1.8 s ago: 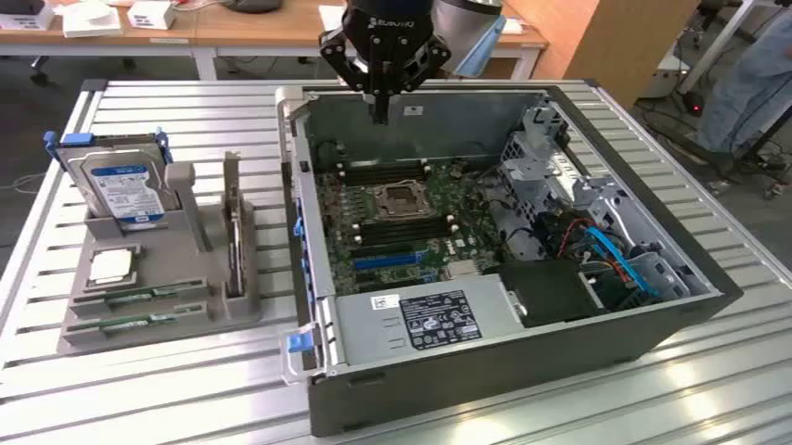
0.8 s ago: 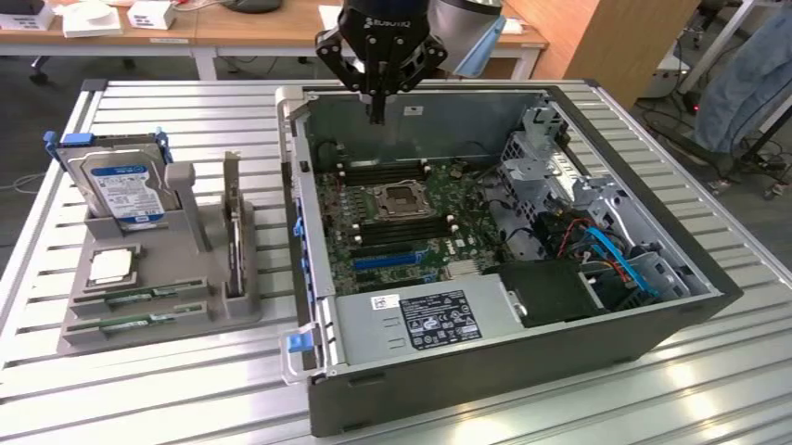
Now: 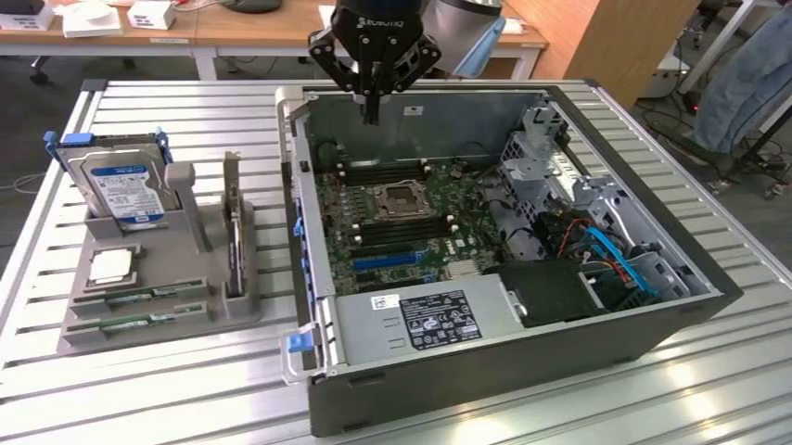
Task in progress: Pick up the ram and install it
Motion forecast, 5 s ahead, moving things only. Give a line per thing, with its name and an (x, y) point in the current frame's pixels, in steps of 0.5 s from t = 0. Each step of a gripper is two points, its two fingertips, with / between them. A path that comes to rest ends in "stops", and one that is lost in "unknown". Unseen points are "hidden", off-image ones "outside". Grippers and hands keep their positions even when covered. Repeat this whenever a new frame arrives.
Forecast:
gripper: (356, 138)/(356, 138) (351, 138)/(351, 138) (347, 138)/(347, 138) (343, 138)/(343, 138) (339, 138)/(339, 138) (336, 138)/(336, 138) (333, 137)/(333, 137) stops

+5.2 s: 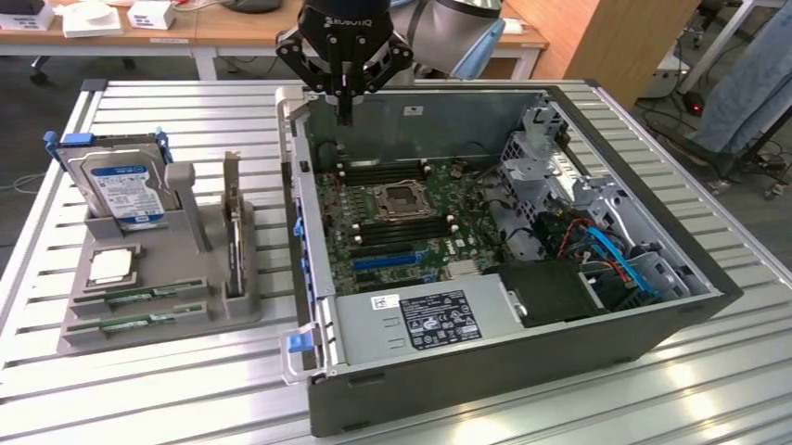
gripper: (329, 137)/(329, 137) (329, 137)/(329, 137) (321, 137)/(321, 137) (311, 137)/(311, 137) (300, 137)/(300, 137) (287, 137)/(287, 137) (272, 137)/(272, 137) (257, 137)/(257, 137) (244, 137)/(244, 137) (228, 137)/(228, 137) (213, 137)/(213, 137)

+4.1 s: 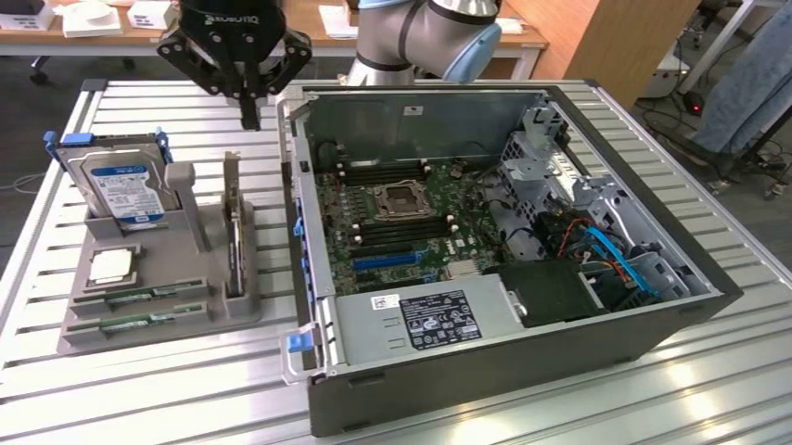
gripper: (241, 137)/(241, 137) (225, 137)/(225, 137) (210, 137)/(210, 137) (196, 137)/(196, 137) (185, 137)/(185, 137) (171, 137)/(171, 137) (155, 137)/(155, 137) (140, 137)/(140, 137) (128, 137)/(128, 137) (117, 137)/(117, 137) (116, 137)/(116, 137)

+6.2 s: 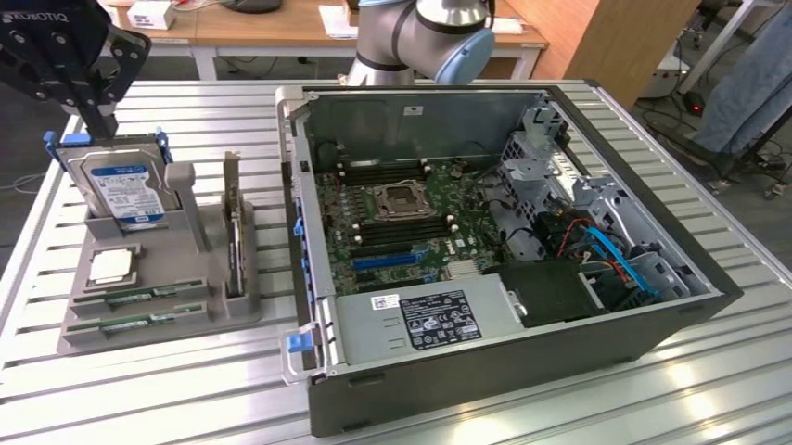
gripper: (114, 139)/(114, 139) (110, 146)/(110, 146) (104, 154)/(104, 154) (98, 162)/(98, 162) stops

